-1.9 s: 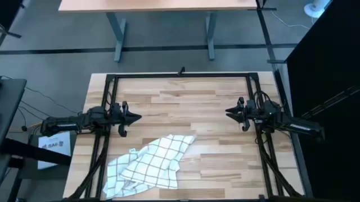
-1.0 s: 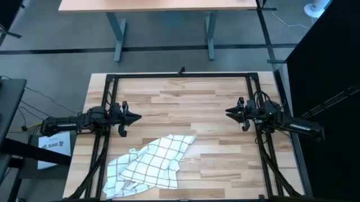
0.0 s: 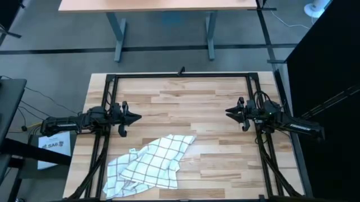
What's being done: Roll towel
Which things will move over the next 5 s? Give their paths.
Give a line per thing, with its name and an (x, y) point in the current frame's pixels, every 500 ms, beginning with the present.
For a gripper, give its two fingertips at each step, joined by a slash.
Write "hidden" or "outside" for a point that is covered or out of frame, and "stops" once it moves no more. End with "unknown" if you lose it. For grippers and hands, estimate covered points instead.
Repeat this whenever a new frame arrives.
robot's left gripper: (142, 117)/(142, 117) (140, 113)/(140, 113) (134, 115)/(132, 119) (133, 151)/(131, 155) (121, 182)/(121, 185) (116, 193)/(117, 196) (108, 198)/outside (110, 189)/(113, 197) (113, 191)/(114, 199) (111, 193)/(112, 199) (112, 197)/(112, 198)

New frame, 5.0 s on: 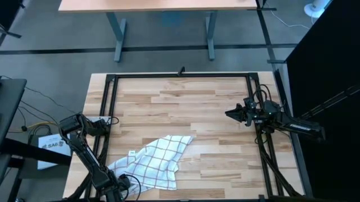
white checkered towel: (147, 167) (146, 167) (146, 168) (145, 168) (145, 168) (147, 168) (150, 167) (155, 163) (156, 163) stops
robot's left gripper: (112, 197)/(112, 198) (110, 197)/(111, 201) (106, 198)/outside (106, 199)/(106, 199) (113, 192)/(113, 192) (118, 187)/(118, 187) (121, 180)/(121, 180) (127, 173)/(127, 173) (129, 172)/(129, 172) stops
robot's right gripper: (226, 114)/(225, 113) (226, 114)/(225, 113) (226, 114)/(225, 113) (226, 114)/(225, 113) (226, 119)/(225, 117) (211, 130)/(210, 128) (201, 166)/(201, 163) (178, 179)/(180, 177) (179, 181)/(182, 178) (179, 179)/(183, 177) (175, 182)/(178, 180)

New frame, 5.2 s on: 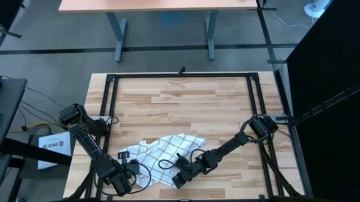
robot's left gripper: (130, 172)/(130, 172) (130, 172)/(130, 172) (130, 172)/(130, 172) (132, 173)/(133, 174) (131, 169)/(131, 174) (136, 170)/(136, 174) (129, 178)/(130, 182) (129, 183)/(130, 187) (129, 180)/(130, 184) (130, 176)/(131, 179) (128, 176)/(128, 176)
robot's right gripper: (175, 181)/(177, 180) (182, 188)/(182, 188) (184, 172)/(184, 172) (184, 165)/(184, 165) (184, 157)/(184, 157) (186, 154)/(186, 154) (186, 154)/(186, 154) (187, 153)/(187, 153) stops

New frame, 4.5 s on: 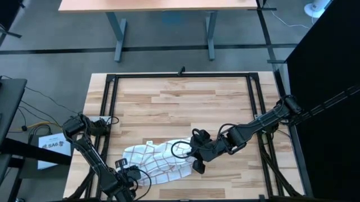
white checkered towel: (159, 162) (163, 160) (166, 158) (174, 147) (183, 130) (182, 115) (184, 94) (187, 73) (190, 56) (190, 47) (191, 57)
robot's left gripper: (130, 176)/(131, 179) (128, 176)/(128, 176) (129, 164)/(129, 164) (139, 131)/(139, 131) (144, 92)/(144, 92) (142, 72)/(142, 72) (141, 53)/(141, 53) (139, 33)/(139, 33) (136, 17)/(136, 17) (126, 3)/(126, 3) (142, 35)/(142, 35)
robot's right gripper: (188, 153)/(188, 153) (189, 154)/(189, 154) (203, 138)/(203, 138) (225, 115)/(225, 115) (229, 89)/(229, 89) (224, 69)/(224, 69) (225, 49)/(225, 49) (232, 28)/(232, 28) (235, 10)/(235, 10) outside (242, 20)/(242, 20)

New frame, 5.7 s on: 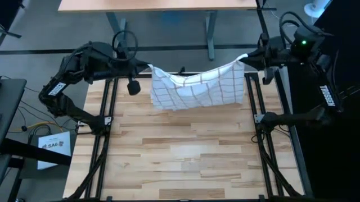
white checkered towel: (197, 88) (192, 86) (194, 42) (196, 63) (198, 85) (200, 104) (204, 112) (205, 118) (205, 120) (206, 116) (206, 112)
robot's left gripper: (151, 65)/(151, 65) (144, 52)/(144, 52) outside (127, 33)/(127, 33) (148, 79)/(148, 79) (163, 112)/(163, 112) (167, 128)/(167, 128) (168, 143)/(168, 143) (165, 145)/(165, 145) (172, 115)/(172, 115) (172, 94)/(172, 94)
robot's right gripper: (238, 59)/(238, 59) (222, 51)/(222, 51) outside (257, 14)/(257, 14) (239, 66)/(239, 66) (242, 91)/(242, 91) (241, 112)/(241, 112) (240, 124)/(240, 124) (232, 127)/(232, 127) (238, 108)/(238, 108) (243, 98)/(243, 98)

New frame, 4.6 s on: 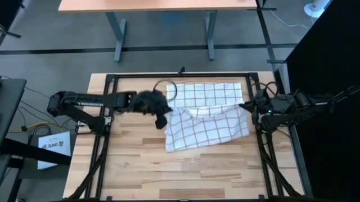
robot's left gripper: (173, 110)/(173, 110) (171, 91)/(171, 91) (170, 88)/(170, 88) (173, 89)/(173, 89) (171, 85)/(172, 87) (172, 90)/(174, 93) (173, 95)/(174, 99) stops
robot's right gripper: (239, 105)/(239, 105) (243, 95)/(243, 95) (245, 87)/(245, 87) (244, 85)/(244, 85) (243, 85)/(245, 84) (240, 85)/(244, 83) (222, 101)/(223, 97) (218, 95)/(219, 91) (219, 96)/(219, 91) (221, 98)/(221, 94) (223, 98)/(223, 95)

